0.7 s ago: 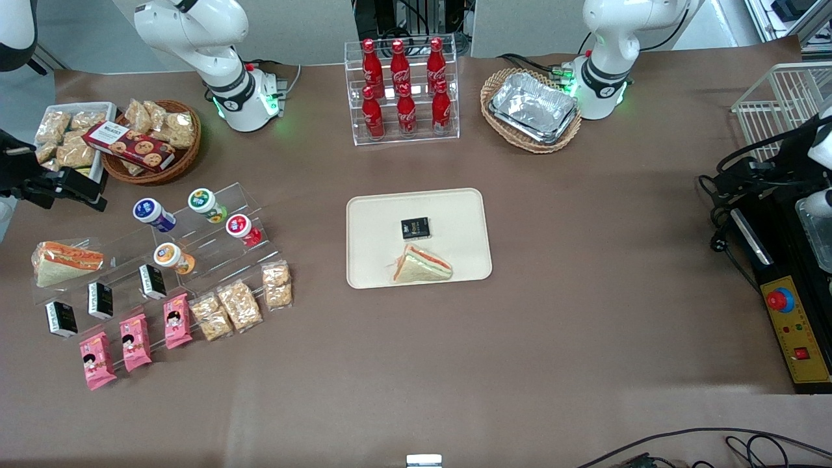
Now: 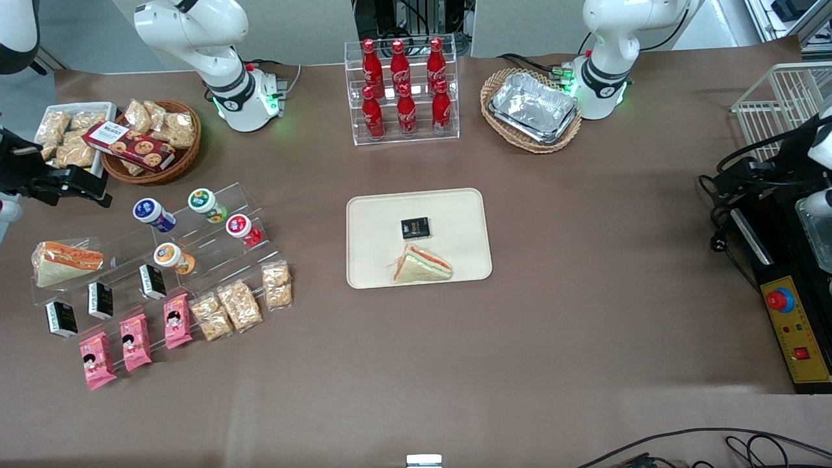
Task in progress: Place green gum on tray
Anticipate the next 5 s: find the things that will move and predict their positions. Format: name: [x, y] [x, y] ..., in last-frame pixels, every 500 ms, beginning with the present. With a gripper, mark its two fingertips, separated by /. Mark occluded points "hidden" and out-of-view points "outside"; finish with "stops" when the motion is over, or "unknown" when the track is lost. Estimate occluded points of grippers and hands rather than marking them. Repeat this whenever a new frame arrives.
green gum bottle with white lid: [207, 204] [207, 204] [207, 204] [207, 204] [207, 204] [207, 205] [208, 206] [198, 193] [169, 148] [250, 157] [316, 172]
gripper: [61, 201]/[109, 203] [105, 173]/[150, 173] [139, 145]/[181, 147] [158, 174]/[197, 176] [186, 195]/[221, 198] [192, 196]/[224, 199] [201, 199]/[220, 200] [191, 186]/[212, 187] [146, 132]/[172, 132] [257, 124]/[283, 127] [324, 172]/[346, 175]

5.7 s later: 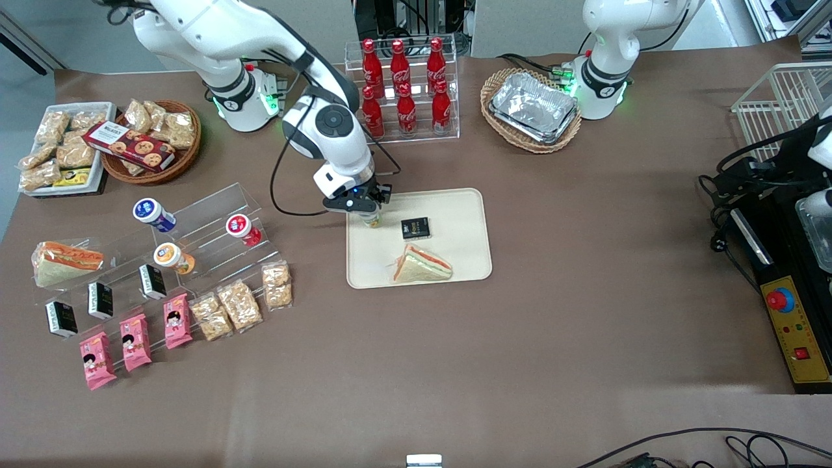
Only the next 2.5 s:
gripper: [363, 206]/[382, 208] [362, 210]/[387, 213] [350, 218]/[385, 222] [274, 203]/[317, 208] [110, 210]/[158, 208] [41, 195]/[90, 195]

